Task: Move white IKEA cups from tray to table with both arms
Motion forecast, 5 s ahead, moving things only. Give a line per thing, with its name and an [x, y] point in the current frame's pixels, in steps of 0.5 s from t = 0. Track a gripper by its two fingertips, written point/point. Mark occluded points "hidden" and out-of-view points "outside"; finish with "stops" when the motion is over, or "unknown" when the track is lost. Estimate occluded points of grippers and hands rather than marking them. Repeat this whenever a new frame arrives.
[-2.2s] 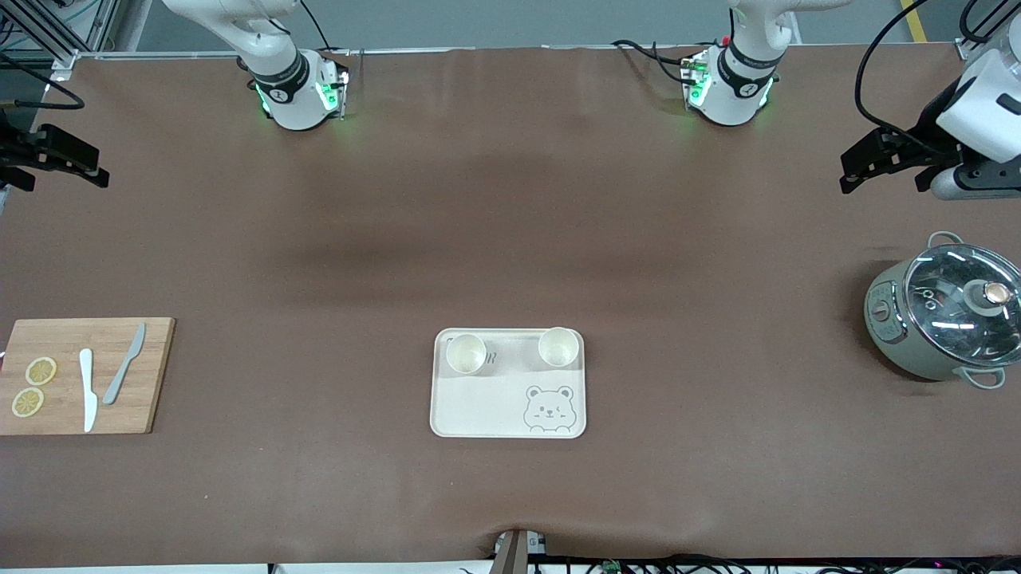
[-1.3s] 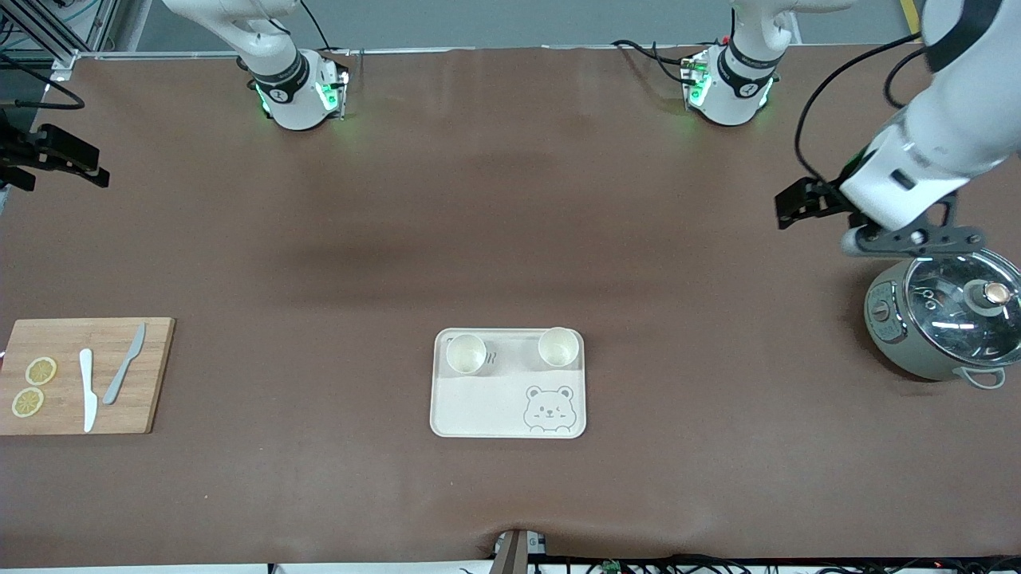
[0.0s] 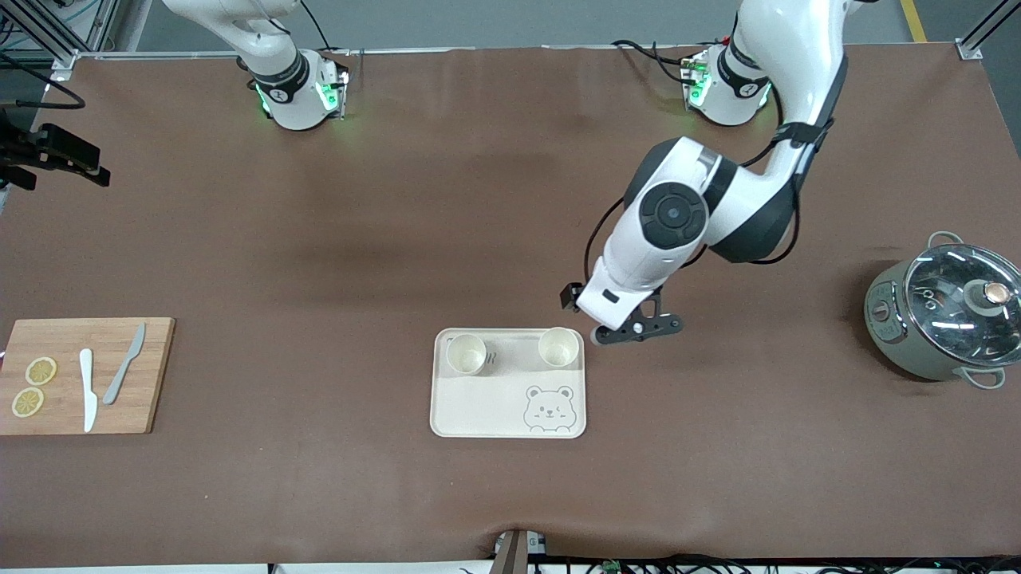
white cup: [558, 346] [558, 346] [558, 346] [558, 346] [558, 349] [558, 352] [575, 355] [662, 354] [724, 350] [737, 346] [737, 341]
robot's left gripper: [575, 307]/[625, 300] [557, 319]/[604, 314] [560, 329]/[605, 323] [555, 338]/[599, 333] [560, 346]/[589, 343] [571, 347]/[573, 347] [587, 357]/[589, 357] [680, 355]/[681, 355] [752, 352]/[754, 352] [748, 345]/[750, 345] [742, 347]/[772, 347]
robot's right gripper: [38, 184]/[106, 180] [37, 184]/[106, 180] [36, 183]/[104, 180] [37, 183]/[104, 179] [37, 183]/[104, 179] [37, 185]/[105, 181] [47, 199]/[111, 196] [67, 235]/[126, 235] [141, 289]/[194, 293] [200, 301]/[245, 312] [302, 316]/[342, 338]

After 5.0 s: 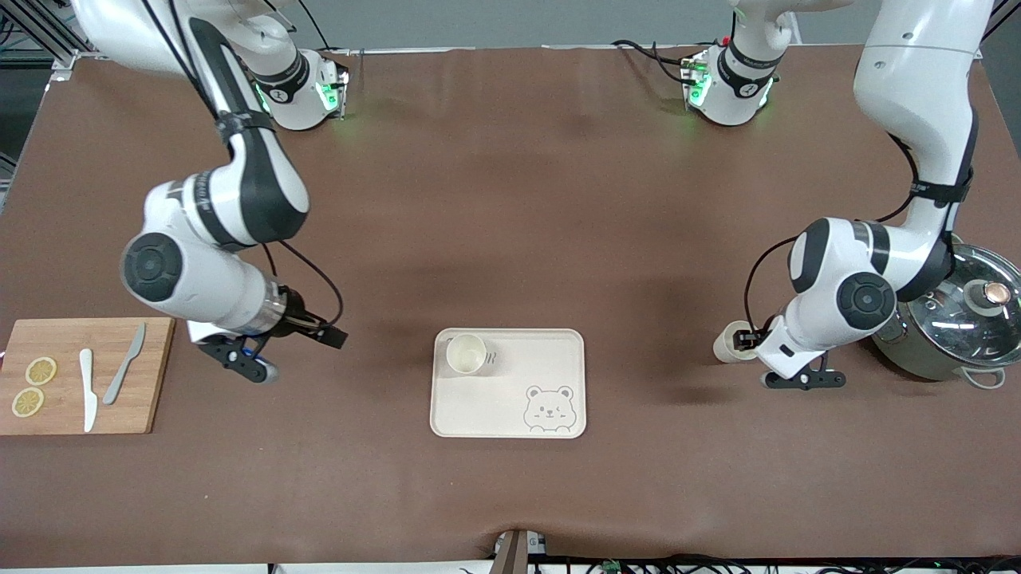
white cup: [466, 354] [466, 354] [466, 354] [464, 355] [448, 353] [391, 344] [334, 334] [273, 317] [239, 308] [233, 302] [233, 300]
robot's left gripper: [742, 347]/[773, 347] [795, 343]/[850, 338] [844, 318]/[908, 310] [872, 273]/[941, 262] [887, 235]/[962, 225] [867, 195]/[940, 189] [849, 186]/[920, 182] [850, 186]/[920, 183] [855, 187]/[925, 184] [863, 187]/[933, 184] [882, 185]/[955, 184]
robot's right gripper: [302, 316]/[343, 338] [366, 329]/[402, 354] [424, 319]/[455, 346] [440, 329]/[458, 346] [452, 347]/[452, 348] [413, 347]/[414, 347] [320, 331]/[321, 331] [245, 309]/[246, 309] [210, 306]/[211, 306] [203, 302]/[220, 304] [144, 316]/[187, 319]

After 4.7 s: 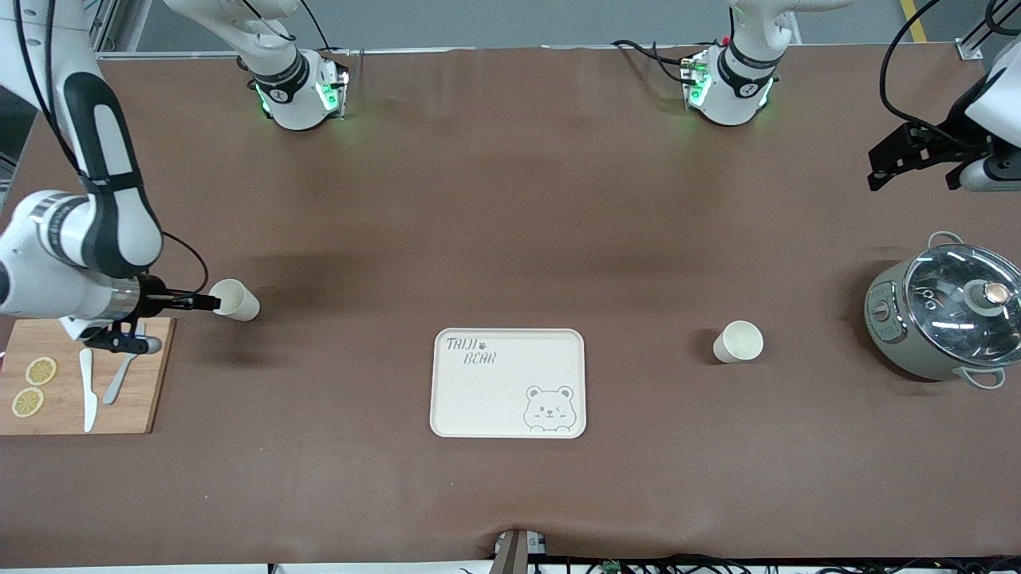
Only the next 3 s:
robot's right gripper: [186, 300]/[217, 304] [107, 318]/[155, 319] [50, 290]/[120, 283] [19, 208]/[86, 203] [48, 185]/[109, 192] [37, 179]/[100, 180] [33, 171]/[96, 173]

